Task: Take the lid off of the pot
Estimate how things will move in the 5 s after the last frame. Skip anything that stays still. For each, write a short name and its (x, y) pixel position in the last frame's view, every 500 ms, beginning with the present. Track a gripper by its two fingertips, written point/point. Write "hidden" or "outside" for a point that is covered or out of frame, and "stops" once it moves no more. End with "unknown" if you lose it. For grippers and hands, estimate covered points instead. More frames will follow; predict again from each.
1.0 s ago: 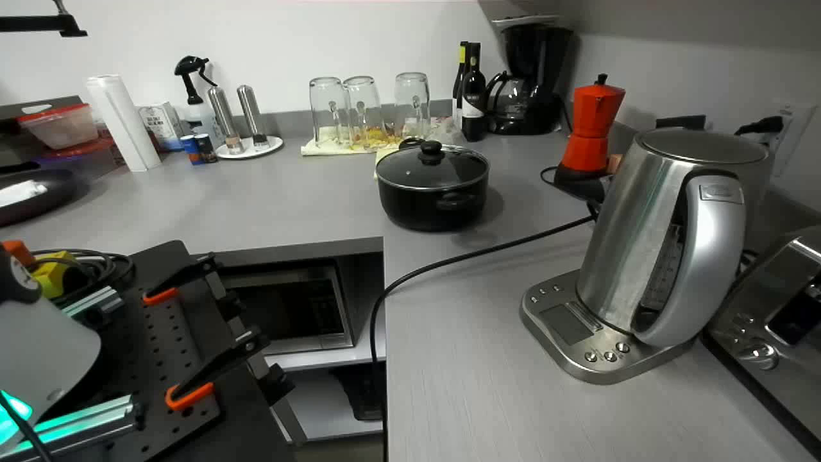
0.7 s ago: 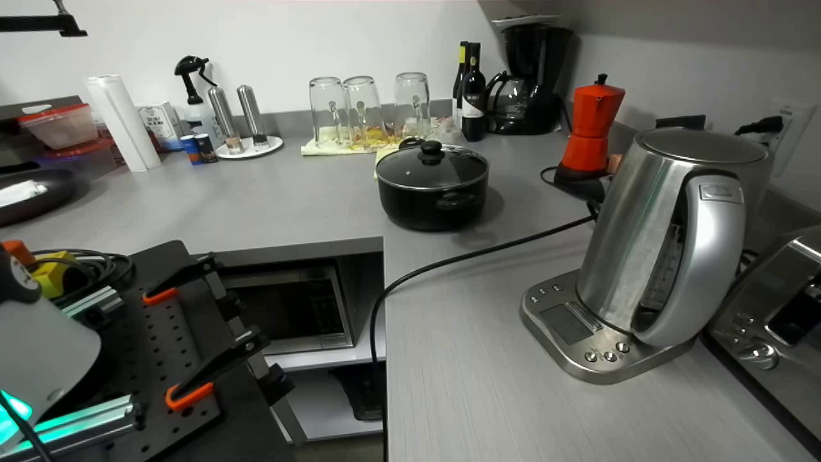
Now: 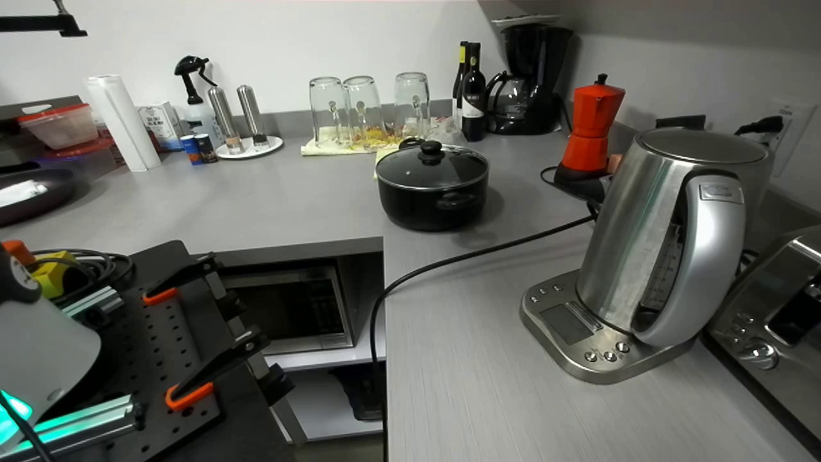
gripper: outside outside outside outside (492, 3)/(434, 18) (502, 45)/(452, 56) (483, 86)/(438, 93) (469, 116)/(427, 121) (462, 132)/(420, 135) (454, 142)/(414, 144) (451, 149)/(411, 151)

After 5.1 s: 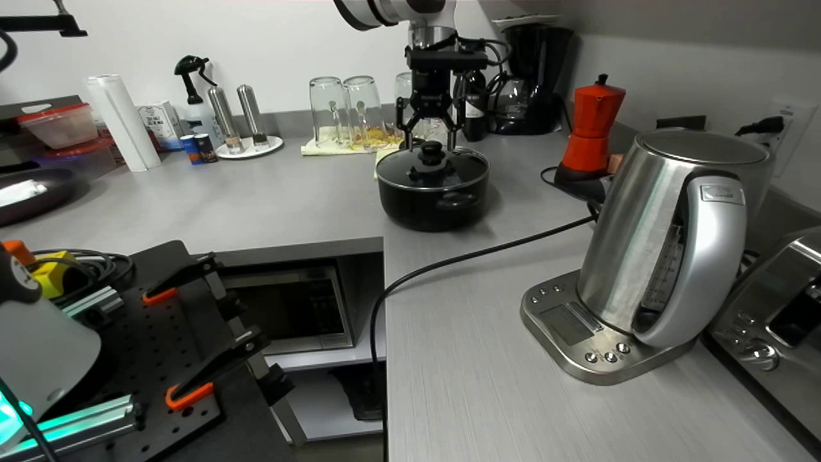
glass lid with black knob: (432, 166) (430, 166) (430, 166) (427, 162) (428, 155) (432, 140) (420, 134) (387, 136) (347, 147) (323, 165) (314, 184)
gripper: (450, 150)/(412, 152) (442, 154)/(422, 155) (442, 154)/(422, 155) (439, 151)/(420, 153) (439, 143)/(419, 145) (442, 126)/(422, 129) (432, 119)/(413, 122) (399, 122)/(380, 126) (356, 132)/(339, 136) (329, 150)/(313, 155) (324, 170)/(308, 175)

